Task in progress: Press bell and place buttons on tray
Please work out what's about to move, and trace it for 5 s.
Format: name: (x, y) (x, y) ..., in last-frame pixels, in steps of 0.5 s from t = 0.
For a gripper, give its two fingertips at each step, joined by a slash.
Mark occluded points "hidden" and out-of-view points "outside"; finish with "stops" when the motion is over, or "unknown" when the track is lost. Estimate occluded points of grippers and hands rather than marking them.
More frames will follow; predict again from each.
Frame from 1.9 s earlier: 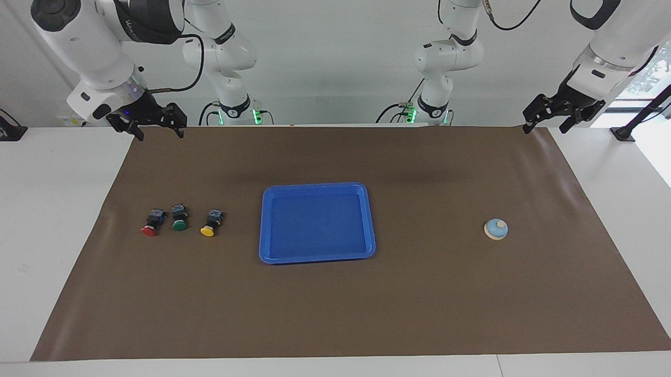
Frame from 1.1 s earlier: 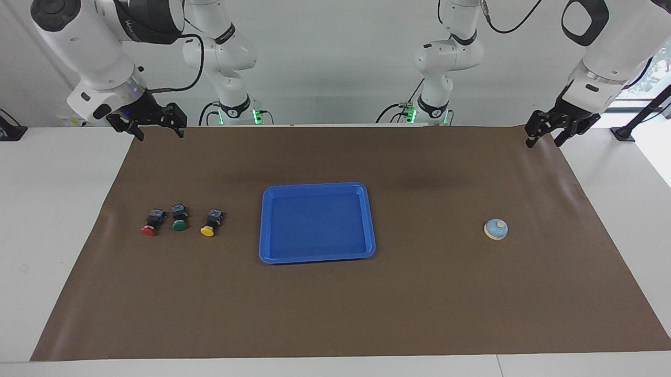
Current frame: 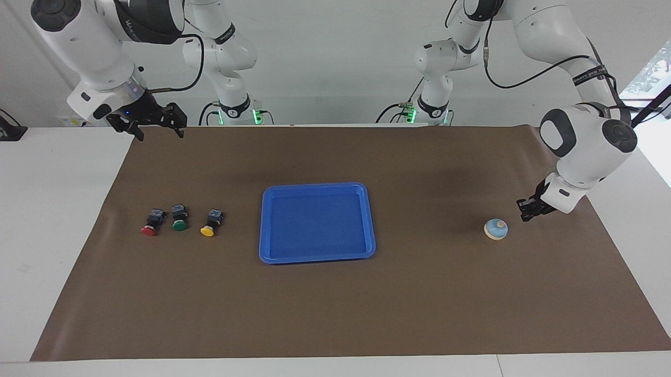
red push button: (153, 222) (153, 222) (153, 222) (153, 222) (153, 222) (153, 222) (153, 222) (153, 222) (171, 220) (237, 214) (333, 196)
robot's left gripper: (528, 217)/(529, 217) (517, 223)/(517, 223) (506, 224)/(507, 224) (505, 224)/(505, 224) (525, 201)/(525, 201) (536, 164)/(555, 162) (529, 161)/(562, 157) stops
robot's right gripper: (143, 137)/(180, 134) (143, 137)/(180, 134) (143, 137)/(180, 134) (143, 140)/(180, 138) (131, 170)/(167, 168) (133, 207)/(163, 207) (135, 220)/(160, 220) (145, 224)/(159, 224) (156, 223)/(169, 221) (231, 216)/(245, 213) (324, 199)/(337, 196)

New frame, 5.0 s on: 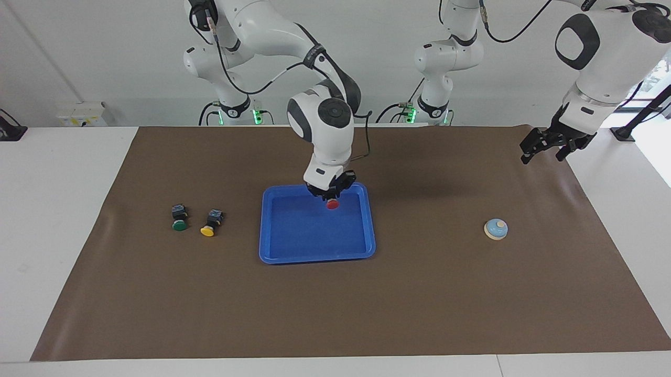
red push button: (332, 196) (344, 208) (347, 212) stops
yellow push button: (212, 223) (212, 223) (212, 223) (212, 223) (212, 223) (212, 223) (212, 223) (211, 222) (235, 218) (296, 212) (316, 216)
robot's right gripper: (323, 199)/(336, 196) (337, 210)/(349, 207) (341, 214)/(353, 211) (333, 219)/(354, 216) (289, 215)/(320, 214) (205, 220)/(235, 222) (194, 220)/(223, 222) (202, 221)/(222, 222) (222, 217)/(236, 216) (306, 207)/(319, 205) (308, 220)/(320, 219)

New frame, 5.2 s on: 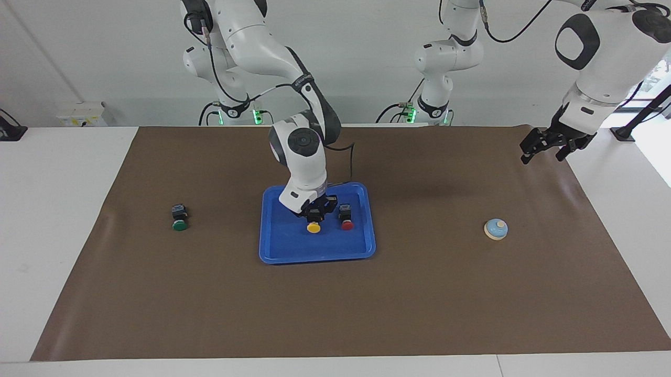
green push button: (179, 218) (179, 218) (179, 218) (179, 218) (179, 218) (182, 218) (203, 215) (268, 212) (282, 220) (285, 224) (287, 225)
robot's right gripper: (309, 220)/(322, 218) (289, 217)/(318, 214) (194, 215)/(225, 207) (161, 220)/(192, 210) (163, 222)/(192, 213) (171, 219)/(186, 214) (196, 215)/(209, 210) (266, 212)/(279, 210) (276, 221)/(289, 219) (275, 223)/(295, 220) (253, 208)/(284, 205)

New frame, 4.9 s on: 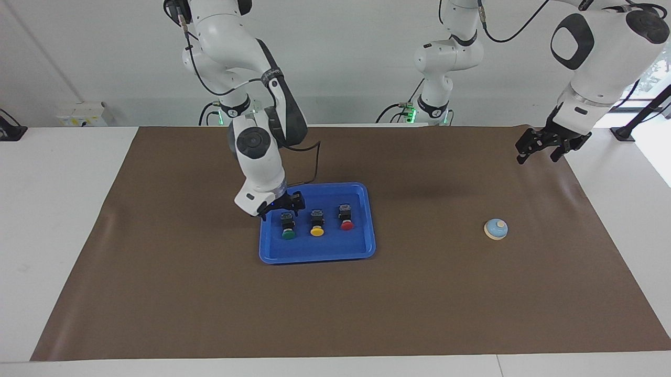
robot's left gripper: (524, 160)/(556, 157) (531, 171)/(541, 170) (525, 200)/(525, 200) (520, 213)/(521, 213) (514, 219)/(514, 219) (507, 224)/(507, 224) (507, 221)/(507, 221) (540, 182)/(545, 182) (532, 142)/(564, 138) (527, 139)/(560, 135) (525, 137)/(557, 134)
robot's right gripper: (266, 219)/(295, 214) (210, 162)/(243, 160) (182, 151)/(217, 150) (175, 154)/(210, 153) (168, 150)/(204, 150) (157, 146)/(193, 147) (140, 138)/(177, 139) stops

